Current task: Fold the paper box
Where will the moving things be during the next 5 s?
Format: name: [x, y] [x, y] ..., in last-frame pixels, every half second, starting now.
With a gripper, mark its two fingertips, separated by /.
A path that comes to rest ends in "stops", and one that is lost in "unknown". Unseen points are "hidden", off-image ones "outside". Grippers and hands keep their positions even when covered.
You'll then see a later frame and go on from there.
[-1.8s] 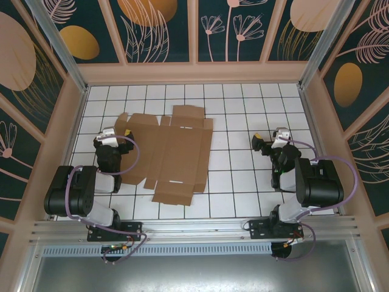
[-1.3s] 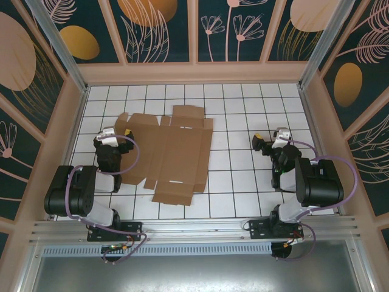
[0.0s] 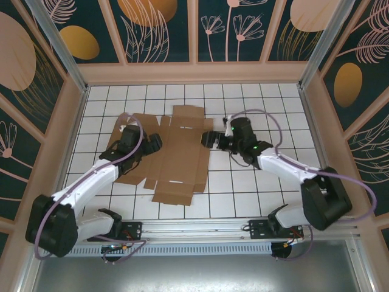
brown cardboard box: [163, 153] [163, 153] [163, 151] [177, 143] [186, 140] [189, 140] [191, 140] [189, 141] [187, 143] stops
robot's left gripper: [139, 146]/[157, 139] [148, 149]/[160, 141] [158, 154]/[167, 147] [165, 146]/[176, 139] [167, 149]/[175, 144] [168, 149]/[175, 144] [170, 149]/[176, 145] [172, 149]/[178, 146] [188, 153]/[193, 150] [188, 154]/[193, 151] [170, 153]/[176, 147]
robot's right gripper: [203, 138]/[220, 140] [203, 147]/[212, 152] [203, 145]/[205, 146] [222, 130]/[222, 130] [222, 128]/[223, 128] [223, 131]/[228, 130] [223, 135]/[229, 138] [226, 133]/[227, 133] [216, 118]/[219, 117] [191, 126]/[194, 124] [191, 131]/[194, 129]

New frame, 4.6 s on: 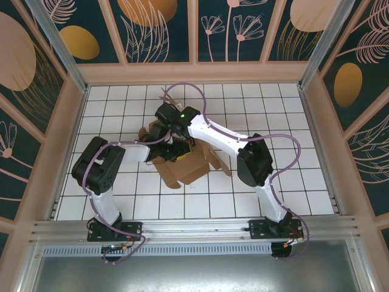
brown cardboard box: [184, 145] [186, 143] [189, 142] [191, 140] [193, 138] [196, 136] [199, 136] [208, 137] [206, 137] [197, 140] [188, 142]
robot's left gripper: [185, 155]/[190, 151] [170, 155]/[176, 150] [169, 157]/[174, 152] [167, 156]/[172, 151] [167, 156]/[172, 151] [164, 155]/[170, 149] [163, 145]/[172, 139] [160, 147]/[171, 141] [159, 145]/[171, 140] [160, 141]/[171, 135] [164, 118]/[174, 112]
robot's right gripper: [191, 127]/[193, 125] [191, 130]/[193, 128] [186, 137]/[189, 135] [210, 114]/[212, 112] [208, 114]/[208, 112] [194, 117]/[203, 106] [201, 119]/[212, 113] [234, 113]/[250, 113] [244, 122]/[260, 124] [232, 128]/[239, 129] [222, 119]/[223, 118]

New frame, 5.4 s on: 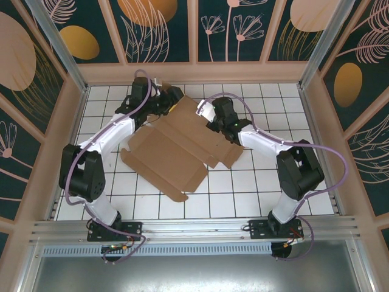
brown cardboard box: [181, 144] [182, 140] [182, 139] [183, 147] [183, 136] [182, 137] [181, 139] [182, 140] [181, 140] [179, 138] [178, 138]
robot's left gripper: [176, 103]/[183, 94] [180, 99]/[186, 91] [185, 96]/[186, 94] [176, 106]/[176, 106] [168, 100]/[168, 100] [167, 104]/[167, 104] [167, 106]/[167, 106] [167, 107]/[167, 107] [166, 108]/[166, 107] [162, 102]/[162, 102] [161, 104]/[161, 104]
robot's right gripper: [212, 114]/[213, 113] [211, 109]/[212, 109] [209, 111]/[210, 108] [205, 109]/[218, 96] [220, 100]/[232, 102] [215, 106]/[226, 113] [214, 107]/[225, 115] [205, 109]/[214, 117] [207, 110]/[216, 118] [219, 128]/[226, 131] [212, 132]/[222, 136]

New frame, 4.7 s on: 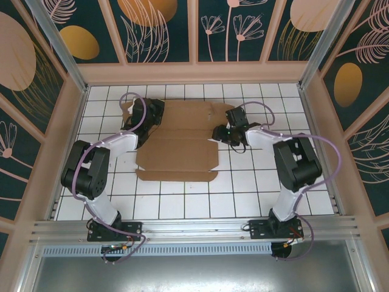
brown cardboard box: [178, 137] [178, 139] [179, 140] [178, 141] [177, 142] [176, 142] [176, 141] [174, 142] [170, 145] [169, 145] [167, 141]
robot's right gripper: [215, 136]/[225, 139] [210, 128]/[220, 131] [210, 129]/[220, 132] [208, 133]/[217, 136] [198, 134]/[207, 137] [204, 132]/[213, 133] [241, 111]/[250, 112] [220, 121]/[226, 117] [210, 133]/[216, 127] [205, 135]/[212, 128] [199, 128]/[210, 122]

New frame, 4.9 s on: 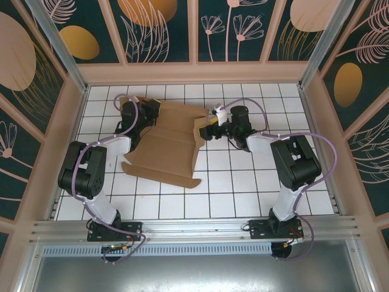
brown cardboard box: [167, 141] [170, 142] [171, 145] [169, 148] [168, 150] [169, 148] [170, 145] [170, 145] [170, 144] [172, 142] [173, 140]
robot's left gripper: [160, 103]/[160, 103] [163, 95]/[163, 95] [164, 103]/[164, 103] [161, 105]/[161, 105] [161, 106]/[161, 106] [162, 106]/[162, 106] [163, 104]/[163, 104] [162, 105]/[162, 104] [161, 109]/[161, 109] [160, 112]/[160, 111] [157, 112]/[157, 112]
robot's right gripper: [199, 129]/[210, 122] [209, 118]/[216, 117] [208, 119]/[213, 120] [199, 121]/[210, 121] [203, 127]/[214, 126] [204, 143]/[216, 138] [206, 144]/[216, 137] [206, 145]/[215, 135] [198, 146]/[208, 138] [204, 131]/[214, 127] [208, 121]/[210, 121]

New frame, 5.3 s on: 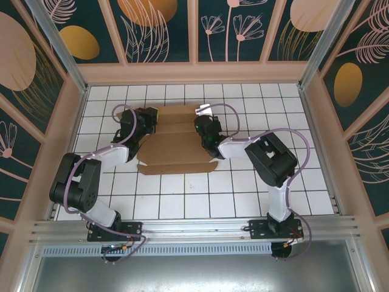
brown cardboard box: [174, 139] [175, 139] [175, 138] [177, 141] [177, 141] [178, 143] [183, 145] [189, 148] [192, 153] stops
robot's left gripper: [157, 110]/[157, 110] [157, 111]/[157, 111] [157, 111]/[157, 111] [159, 112]/[159, 112] [159, 112]/[159, 112] [159, 112]/[159, 112] [158, 119]/[162, 108] [142, 119]/[152, 113] [150, 122]/[159, 117] [158, 128]/[164, 122] [163, 122]/[164, 121]
robot's right gripper: [208, 116]/[210, 115] [207, 115]/[209, 115] [207, 113]/[208, 112] [208, 121]/[224, 116] [209, 125]/[222, 120] [205, 119]/[211, 116] [215, 118]/[216, 118] [226, 128]/[227, 128] [228, 131]/[229, 131] [226, 132]/[228, 132] [225, 132]/[226, 132]

